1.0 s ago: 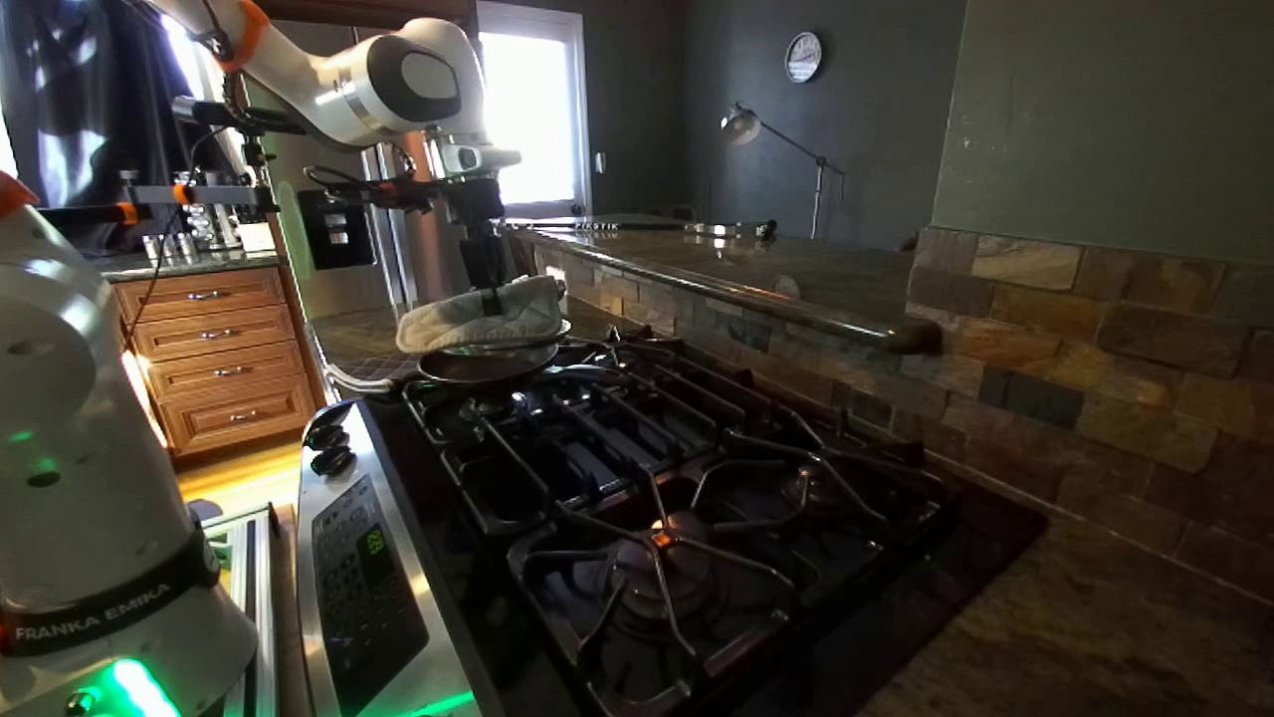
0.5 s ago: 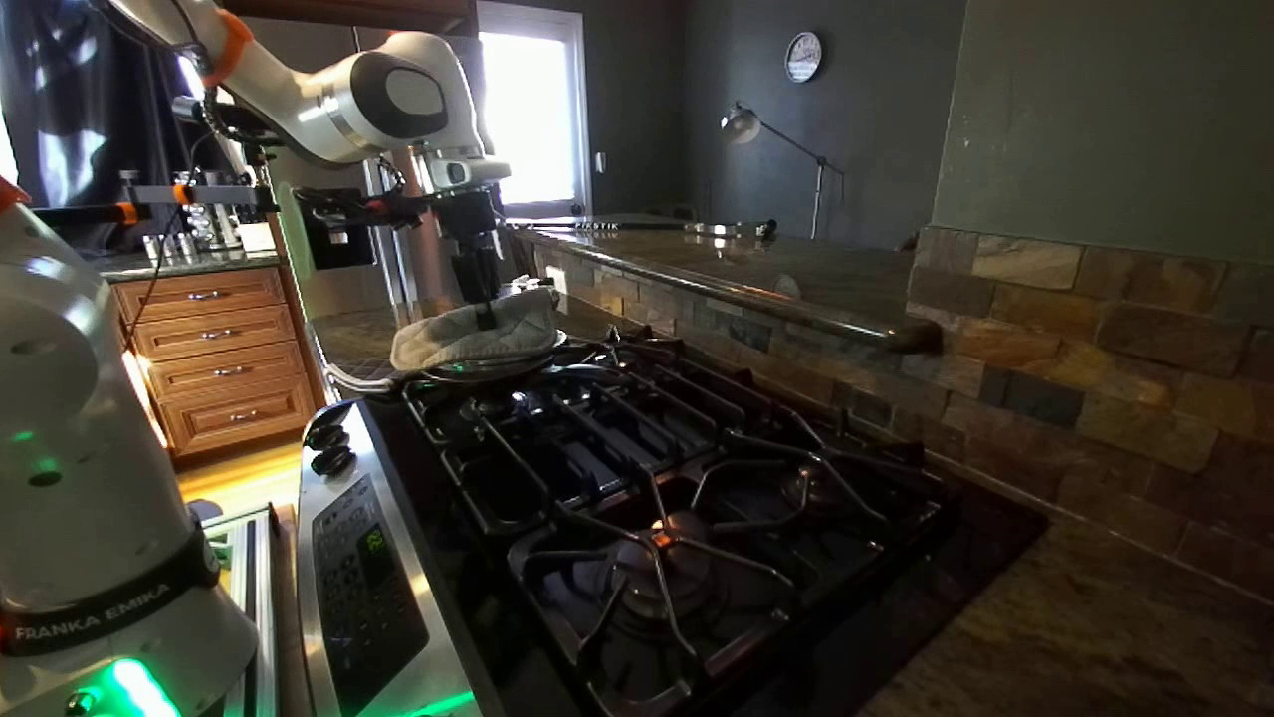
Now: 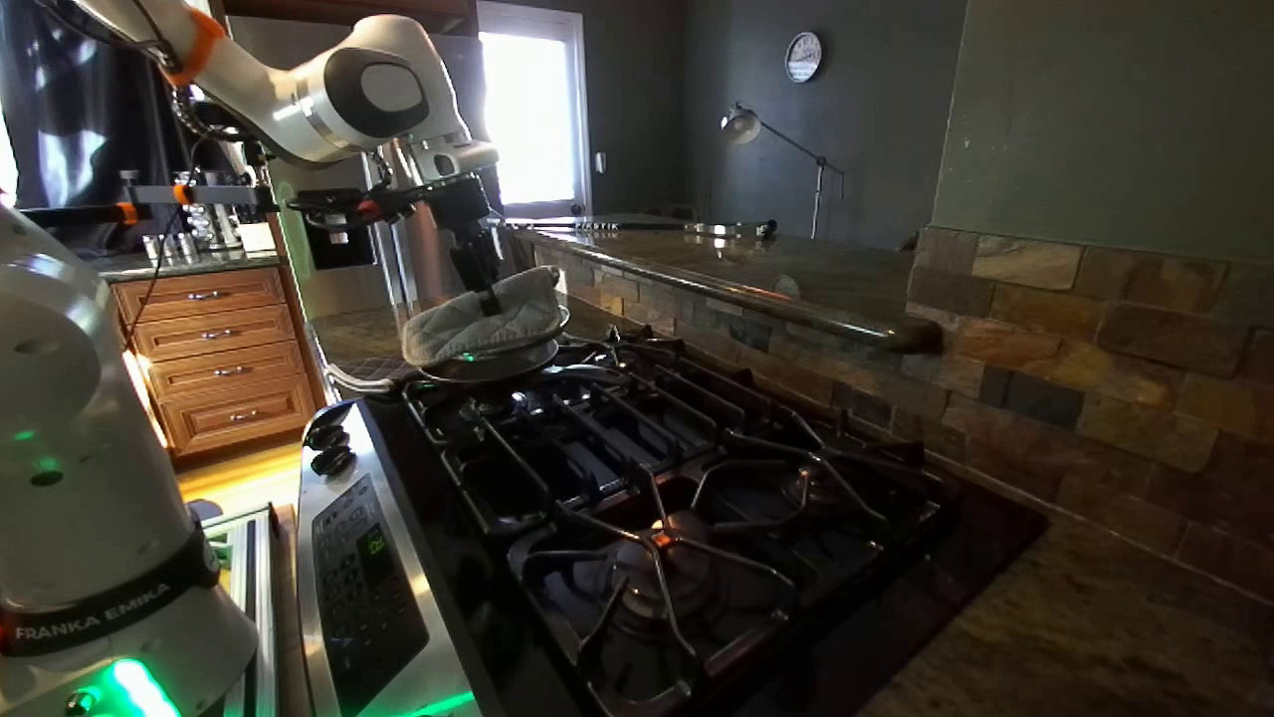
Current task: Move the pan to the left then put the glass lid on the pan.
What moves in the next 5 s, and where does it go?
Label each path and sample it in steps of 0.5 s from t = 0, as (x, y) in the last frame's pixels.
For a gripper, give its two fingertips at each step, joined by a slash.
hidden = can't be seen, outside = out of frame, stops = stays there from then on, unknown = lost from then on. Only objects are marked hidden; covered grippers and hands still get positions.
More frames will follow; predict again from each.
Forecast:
quilted oven mitt: (484, 317) (479, 322) (476, 327) (474, 331) (471, 335) (472, 338) (474, 342) stops
glass lid: (498, 333) (491, 336) (488, 341) (487, 345) (485, 349) stops
gripper: (496, 312)/(501, 302) (490, 315)/(493, 305) (488, 321)/(490, 312) (486, 327)/(488, 319) (482, 330)/(486, 321) (483, 332)/(487, 324) (487, 334)/(491, 326) (487, 340)/(490, 332) (487, 340)/(491, 331) (490, 328)/(496, 314) (496, 318)/(501, 306)

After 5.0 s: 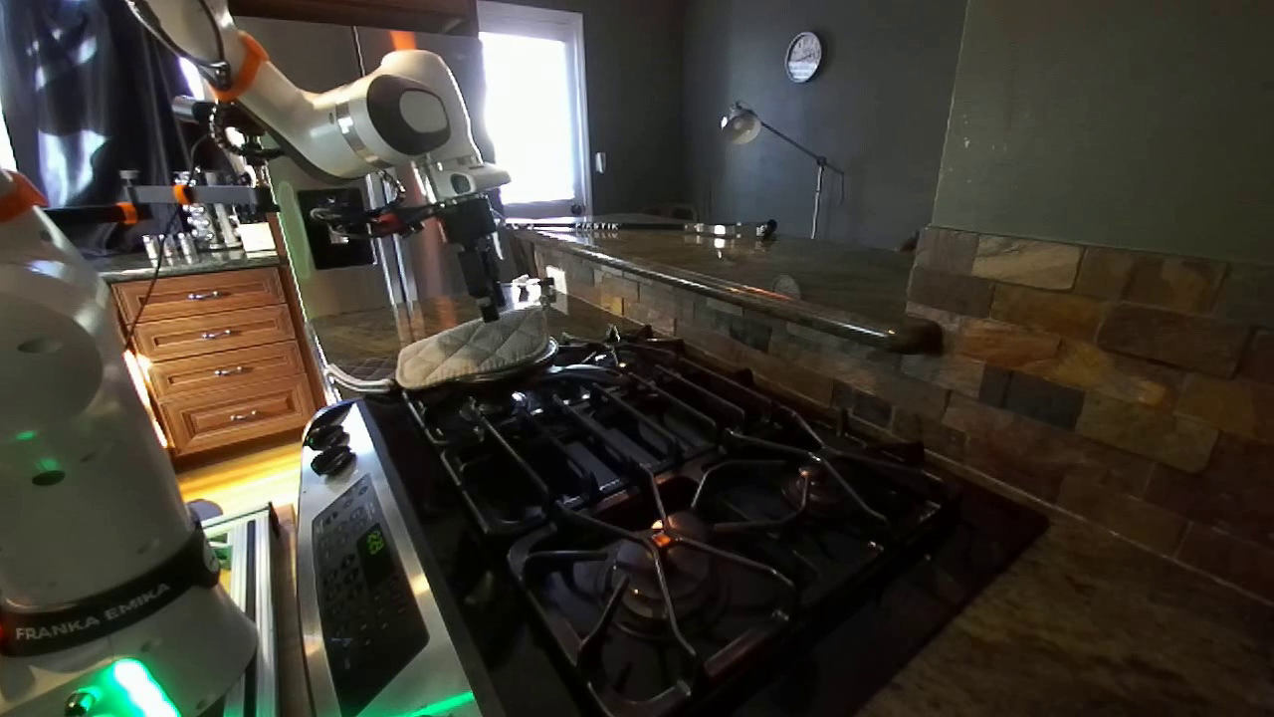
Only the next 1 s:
gripper: (496, 318)/(501, 306) (501, 284)/(501, 277) (511, 252)/(501, 249)

